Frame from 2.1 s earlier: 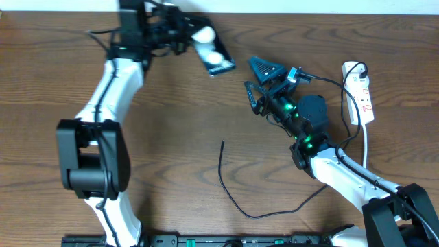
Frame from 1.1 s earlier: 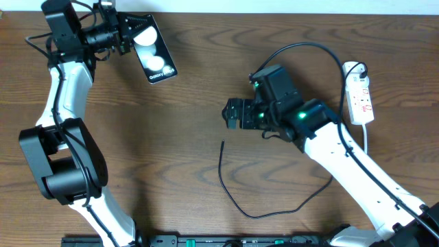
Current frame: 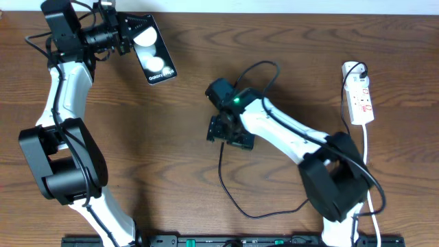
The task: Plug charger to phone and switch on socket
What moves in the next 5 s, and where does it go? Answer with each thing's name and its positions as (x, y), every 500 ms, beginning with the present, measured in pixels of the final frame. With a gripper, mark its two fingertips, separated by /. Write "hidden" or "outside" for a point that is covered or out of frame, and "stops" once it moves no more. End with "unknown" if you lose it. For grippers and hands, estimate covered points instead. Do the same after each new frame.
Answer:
black charger cable: (309, 199) (309, 199) (309, 199) (309, 199) (309, 199) (309, 199) (309, 199) (309, 198) (310, 196) (301, 190) (292, 184)
robot's right gripper: (214, 139)/(240, 146) (215, 152)/(235, 156) (221, 151)/(233, 153) (223, 151)/(230, 152) (222, 144)/(229, 146) (224, 146)/(229, 148) (226, 148)/(227, 148) (227, 148)/(227, 148) (219, 134)/(219, 134) (187, 116)/(187, 116) (178, 113)/(178, 112)

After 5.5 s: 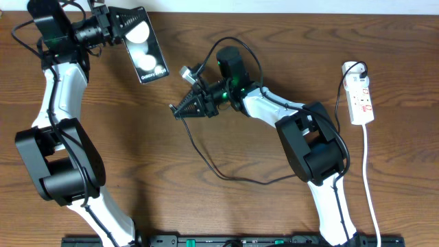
black Galaxy phone: (144, 45) (143, 42) (142, 38) (142, 40) (142, 41) (142, 38) (142, 38) (143, 38) (145, 39) (149, 39) (152, 39)
black charger cable: (283, 178) (279, 173) (275, 168) (274, 167) (274, 167) (274, 167) (271, 165) (267, 162) (266, 161) stops
robot's left gripper: (144, 15)/(144, 14) outside (140, 4)/(140, 3) (142, 9)/(142, 8) (143, 10)/(143, 10) (142, 7)/(142, 7) (142, 6)/(141, 6) (143, 6)/(143, 6) (150, 7)/(150, 7) (154, 8)/(154, 7) (155, 8)/(154, 7)
robot's right gripper: (175, 113)/(175, 113) (170, 94)/(170, 94) (176, 91)/(176, 91) (183, 92)/(183, 92) (183, 92)/(183, 92) (182, 89)/(182, 89) (170, 97)/(170, 97) (170, 94)/(170, 94) (169, 92)/(169, 92) stops

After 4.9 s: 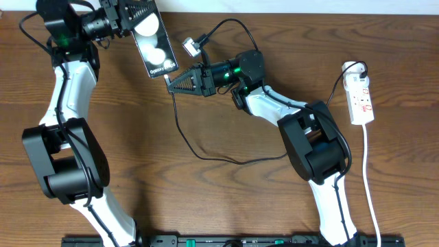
black Galaxy phone: (152, 39) (152, 39) (153, 39) (154, 39) (154, 39) (154, 40) (155, 39) (155, 39) (153, 42) (129, 42) (121, 42)
black charger cable: (265, 159) (265, 159) (265, 159) (265, 159) (265, 159) (265, 159) (265, 159) (265, 158) (265, 158) (259, 149) (256, 146)
robot's left gripper: (155, 8)/(154, 7) (155, 8)/(154, 7) (158, 8)/(157, 8) (157, 8)/(157, 8) (157, 8)/(157, 8) (158, 10)/(158, 9) (161, 10)/(161, 10) (161, 9)/(161, 9) (161, 12)/(161, 12) (127, 11)/(127, 10) (120, 11)/(120, 11)
robot's right gripper: (169, 89)/(169, 89) (171, 87)/(171, 87) (171, 88)/(171, 88) (171, 88)/(171, 88) (171, 87)/(171, 87) (170, 87)/(170, 87) (171, 86)/(171, 86) (172, 85)/(172, 85) (178, 73)/(175, 73) (179, 76)/(182, 81) (195, 84)/(205, 91)

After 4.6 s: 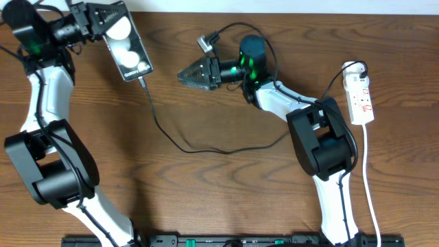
black Galaxy phone: (125, 42) (120, 42) (128, 50) (152, 78) (165, 110) (163, 121) (162, 123) (161, 125) (159, 128) (157, 131) (156, 132)
black charger cable: (258, 148) (255, 146) (262, 150) (281, 166) (294, 183) (296, 185) (296, 186) (296, 188) (297, 190) stops
robot's left gripper: (124, 11)/(124, 11) (120, 11)/(120, 11) (122, 13)/(122, 13) (159, 52)/(159, 51) (160, 98)/(160, 97) (156, 105)/(157, 104) (154, 106)/(160, 96) (151, 113)/(162, 95) (146, 121)/(160, 101) (142, 127)/(158, 106) (141, 130)/(156, 108)
robot's right gripper: (181, 77)/(185, 84) (197, 86)/(208, 94) (225, 81)/(253, 83) (247, 76)/(280, 79) (245, 76)/(279, 79) (245, 76)/(279, 79) (244, 76)/(278, 78) stops

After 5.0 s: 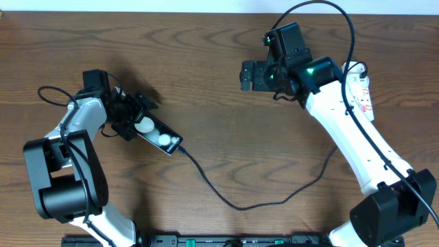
robot's left gripper: (141, 130)/(156, 108) (140, 128)/(154, 107) (140, 128)/(154, 105) (140, 134)/(154, 110) (140, 140)/(155, 115) (140, 140)/(155, 115) (124, 136)/(144, 115) (127, 90)/(157, 81) stops
robot's right gripper: (242, 76)/(276, 78) (242, 76)/(275, 78) (242, 76)/(275, 78) (242, 76)/(275, 78) (242, 76)/(275, 78) (242, 76)/(275, 78) (242, 76)/(275, 78) (241, 72)/(274, 74) (241, 73)/(275, 74) (313, 52)/(347, 59) (403, 60)/outside

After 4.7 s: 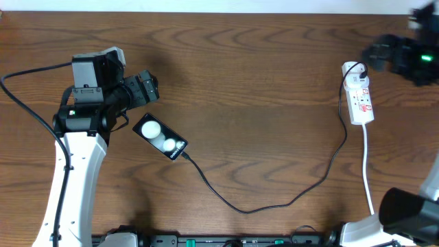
robot's right gripper: (364, 54)/(398, 64) (398, 65)/(429, 74) (363, 86)/(384, 97) (354, 81)/(375, 88) (348, 80)/(369, 86) (346, 83)/(366, 90) (345, 85)/(365, 91) (362, 93)/(386, 104) (386, 73)/(415, 86) (408, 51)/outside (408, 51)/outside

